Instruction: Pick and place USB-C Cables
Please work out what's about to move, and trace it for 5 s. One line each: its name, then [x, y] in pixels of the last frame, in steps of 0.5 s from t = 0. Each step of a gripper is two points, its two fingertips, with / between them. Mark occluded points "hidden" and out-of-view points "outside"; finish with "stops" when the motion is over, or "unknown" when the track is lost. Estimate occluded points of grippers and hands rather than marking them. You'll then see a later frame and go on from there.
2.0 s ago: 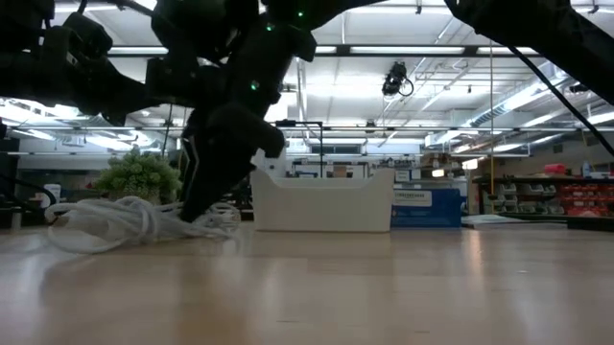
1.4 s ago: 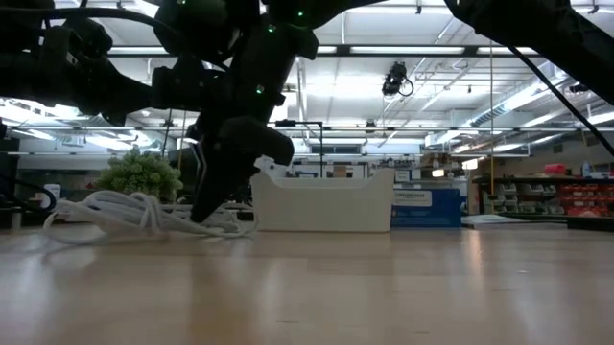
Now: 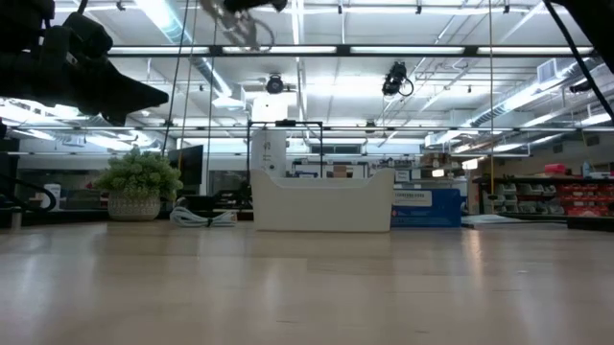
large white coiled cable: [235, 19] hidden hidden hidden hidden [296, 71] [311, 103] [322, 151] [322, 169] [320, 180] [319, 186]
robot's right gripper: [226, 7]/[226, 7] outside outside outside outside [309, 60]/[309, 60] [325, 100]/[325, 100] [332, 147]/[332, 147] [340, 194]/[340, 194] [337, 204]/[338, 203] [340, 175]/[342, 176]

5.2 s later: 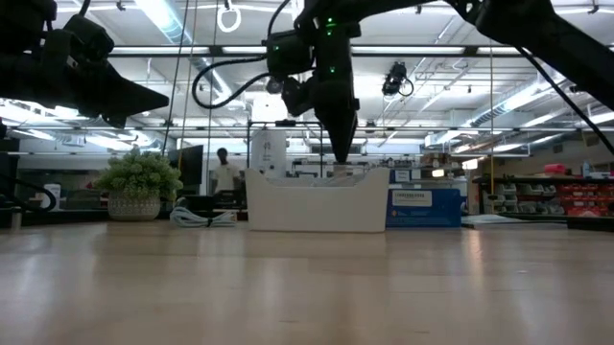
robot's right gripper: [339, 162]/[341, 164] [320, 128]/[323, 133] [279, 54]/[283, 63] [253, 17]/[259, 28] [218, 31]/[224, 42] [204, 99]/[212, 108] [196, 147]/[204, 153] [213, 188]/[218, 187] [202, 189]/[206, 186] [186, 179]/[190, 174] [199, 124]/[203, 120]

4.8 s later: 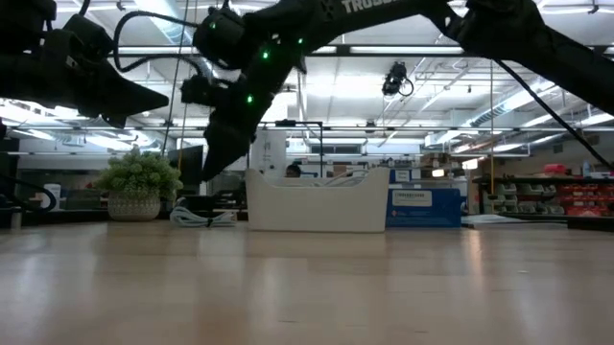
small white cable with black tie: [203, 218] [203, 218] [203, 218] [203, 218] [203, 218] [203, 218] [203, 218] [203, 218] [204, 218] [206, 218] [250, 160]
robot's left gripper: [168, 104]/[168, 103] [168, 104]/[168, 103] [172, 95]/[173, 93] [171, 142]/[172, 141] [189, 153]/[190, 152] [216, 181]/[217, 180] [215, 186]/[217, 185] [181, 201]/[189, 200] [181, 211]/[187, 213] [183, 221]/[185, 221] [224, 165]/[225, 165]
robot's right gripper: [201, 178]/[204, 173] [221, 22]/[225, 24] outside outside outside outside outside outside outside outside outside

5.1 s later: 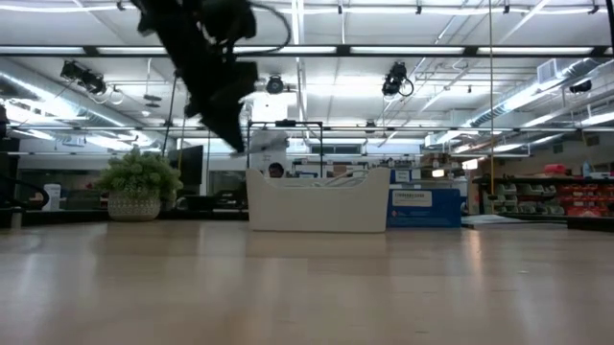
small white cable with black tie: [261, 146] [320, 159] [312, 179] [311, 186] stops
robot's left gripper: [241, 147]/[242, 147] [294, 159]/[295, 160] [290, 174]/[292, 179] [280, 120]/[286, 121] [244, 97]/[247, 94] [214, 65]/[215, 65] [182, 71]/[182, 71] [160, 85]/[160, 84] [144, 103]/[144, 102] [139, 115]/[139, 115] [135, 27]/[135, 27]

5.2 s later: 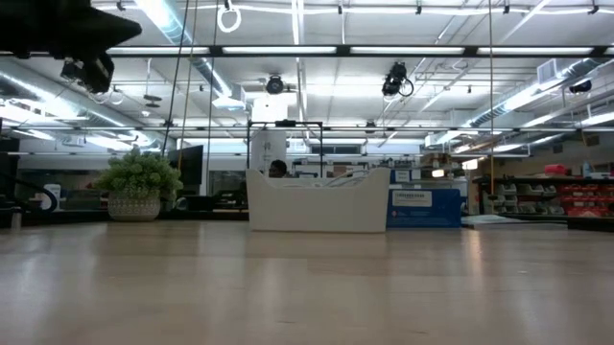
robot's left gripper: [140, 32]/[140, 32] [152, 62]/[152, 61] [158, 78]/[158, 77] [140, 67]/[139, 65] [141, 84]/[140, 82] [135, 78]/[134, 77] [136, 74]/[134, 72] stops
robot's right gripper: outside outside outside outside outside outside outside [485, 30]/[485, 30] [492, 76]/[492, 76] [493, 88]/[493, 89] [481, 82]/[481, 83]

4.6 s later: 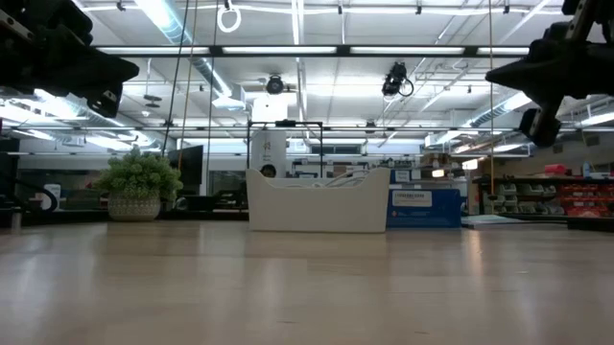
robot's right gripper: [486, 80]/[486, 80] [480, 85]/[480, 85] [472, 95]/[472, 96] [464, 105]/[464, 106] stops

